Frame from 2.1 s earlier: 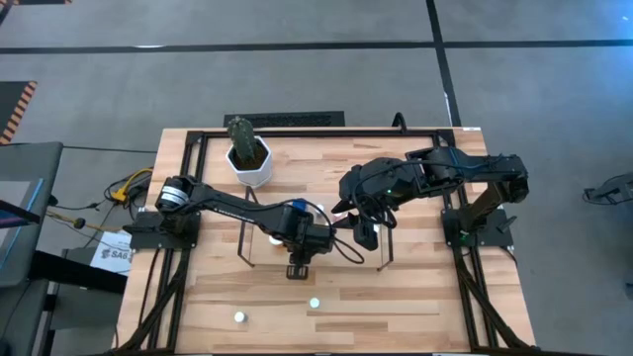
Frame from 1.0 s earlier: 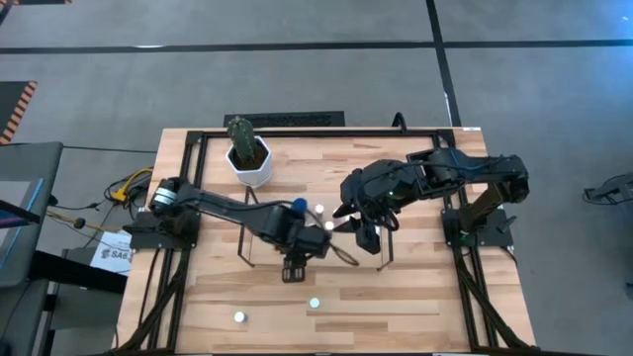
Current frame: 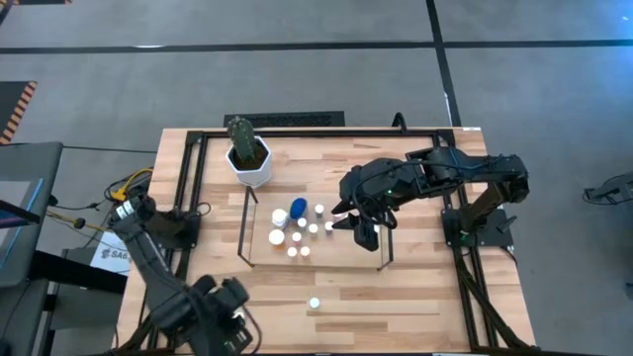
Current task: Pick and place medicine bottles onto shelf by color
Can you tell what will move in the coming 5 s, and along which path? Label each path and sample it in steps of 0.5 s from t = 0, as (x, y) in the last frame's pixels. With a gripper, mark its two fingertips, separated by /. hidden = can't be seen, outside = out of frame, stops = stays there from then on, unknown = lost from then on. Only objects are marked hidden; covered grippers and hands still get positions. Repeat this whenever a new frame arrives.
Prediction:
robot's left gripper: (235, 308)/(244, 319) (223, 302)/(231, 314) (232, 307)/(237, 322) (238, 307)/(242, 323) (241, 307)/(244, 319) (247, 309)/(248, 315) (264, 300)/(265, 307) (282, 283)/(282, 290) (286, 277)/(287, 283) (286, 278)/(288, 284) (288, 277)/(290, 288)

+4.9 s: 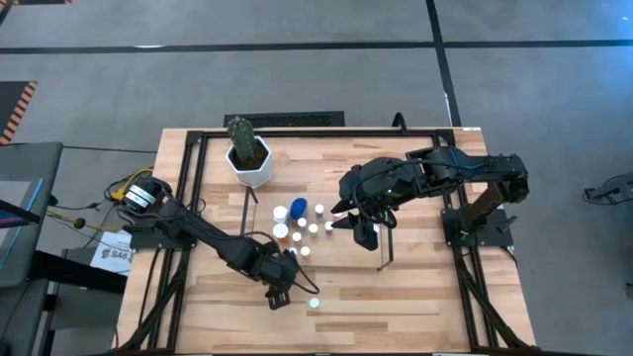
robot's left gripper: (286, 276)/(288, 286) (284, 278)/(287, 290) (247, 257)/(250, 268) (221, 237)/(226, 246) (215, 242)/(220, 251) (210, 246)/(214, 256) (205, 244)/(208, 255) stops
robot's right gripper: (331, 227)/(331, 213) (331, 227)/(331, 213) (331, 227)/(331, 213) (325, 223)/(325, 208) (311, 231)/(311, 216) (276, 262)/(277, 249) (282, 284)/(282, 269) (271, 300)/(269, 285) (276, 293)/(275, 279) (288, 289)/(287, 276) (285, 290)/(286, 277)

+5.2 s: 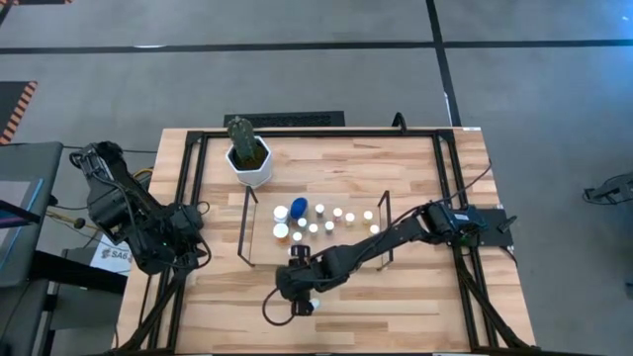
small green bottle with white cap: (315, 303) (315, 303) (315, 303) (315, 303) (315, 303) hidden hidden (313, 311) (305, 313) (293, 318) (293, 320)
robot's right gripper: (285, 291)/(286, 275) (277, 286)/(282, 268) (276, 284)/(283, 268) (276, 285)/(282, 269) (277, 287)/(282, 269) (278, 288)/(281, 270) (284, 293)/(287, 274) (325, 306)/(331, 288) (316, 312)/(321, 294) (300, 325)/(300, 305) (294, 330)/(294, 311)

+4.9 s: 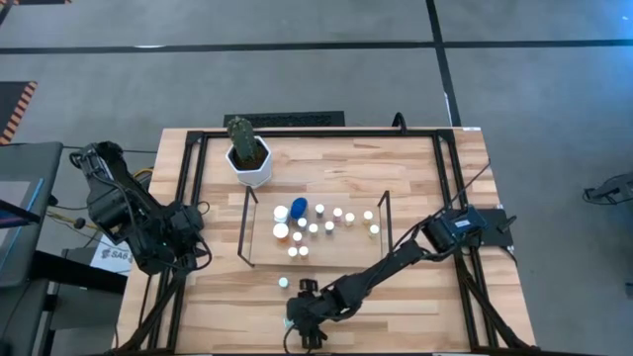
small green bottle with white cap: (293, 320) (292, 319) (294, 311) (299, 271) (311, 245) (320, 225) (317, 221) (315, 225) (308, 224) (299, 232) (306, 236)
robot's left gripper: (203, 242)/(207, 253) (204, 241)/(207, 253) (205, 243)/(208, 254) (243, 242)/(244, 254) (282, 229)/(287, 246) (308, 213)/(318, 234) (310, 202)/(319, 227) (311, 216)/(314, 248) (315, 218)/(316, 245) (317, 227)/(318, 235) (325, 235)/(326, 242)
robot's right gripper: (294, 330)/(294, 311) (298, 322)/(298, 311) (296, 321)/(296, 312) (300, 278)/(301, 269) (315, 258)/(316, 248) (326, 226)/(327, 215) (320, 224)/(322, 212) (316, 229)/(317, 216) (304, 237)/(304, 225) (302, 240)/(302, 227) (339, 253)/(338, 231)

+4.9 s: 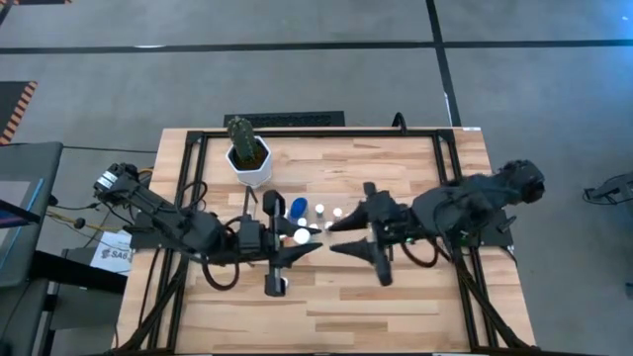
small green bottle with white cap: (302, 237) (316, 233) (312, 265) (309, 273) (307, 275) (304, 278) (302, 280) stops
robot's left gripper: (322, 232)/(322, 240) (328, 235)/(329, 240) (322, 278)/(320, 282) (322, 279)/(319, 284) (320, 282)/(317, 287) (320, 282)/(317, 286) (313, 288)/(310, 292) stops
robot's right gripper: (325, 245)/(324, 226) (335, 244)/(340, 228) (332, 266)/(324, 241) (320, 273)/(309, 248) (317, 279)/(305, 253) (316, 282)/(303, 256) (311, 288)/(298, 264) (309, 286)/(298, 266) stops

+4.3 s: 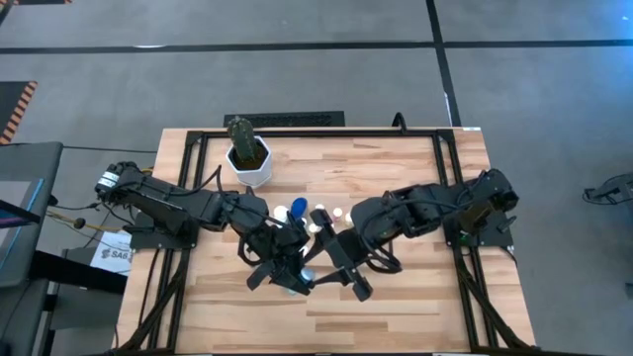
small green bottle with white cap: (302, 281) (302, 282) (302, 283) (303, 284) (314, 293) (318, 293) (318, 293) hidden hidden hidden hidden
robot's left gripper: (312, 289)/(309, 293) (313, 288)/(309, 292) (314, 287)/(311, 291) (319, 279)/(315, 286) (319, 276)/(317, 283) (277, 297)/(279, 303) (238, 318)/(243, 323) (211, 325)/(216, 331) (204, 321)/(207, 330) stops
robot's right gripper: (308, 285)/(298, 264) (310, 284)/(301, 264) (309, 280)/(302, 266) (309, 280)/(304, 270) (323, 275)/(319, 266) (352, 268)/(347, 252) (339, 272)/(332, 259) (326, 300)/(321, 288) (310, 305)/(318, 293) (312, 300)/(322, 288) (317, 302)/(327, 289)

